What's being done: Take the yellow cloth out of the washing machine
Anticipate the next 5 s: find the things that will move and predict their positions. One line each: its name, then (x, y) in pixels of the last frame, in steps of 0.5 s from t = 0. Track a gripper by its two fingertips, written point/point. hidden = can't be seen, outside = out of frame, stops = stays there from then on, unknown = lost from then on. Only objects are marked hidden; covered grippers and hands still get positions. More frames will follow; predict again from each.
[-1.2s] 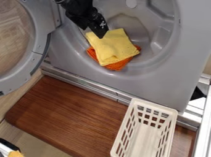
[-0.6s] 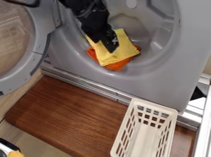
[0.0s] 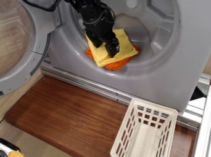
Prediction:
yellow cloth: (111, 47) (110, 48) (110, 45) (112, 40) (110, 42) (90, 64) (81, 87) (80, 103) (81, 113) (82, 115) (83, 116)
black robot gripper: (98, 47)/(112, 57) (102, 50)/(111, 55) (106, 47)/(112, 47) (109, 34)/(113, 35) (105, 35)/(109, 36) (82, 59)/(85, 60) (73, 82)/(76, 84) (73, 101)/(76, 102) (75, 112)/(78, 114) (75, 109)/(83, 114) (76, 103)/(86, 110)

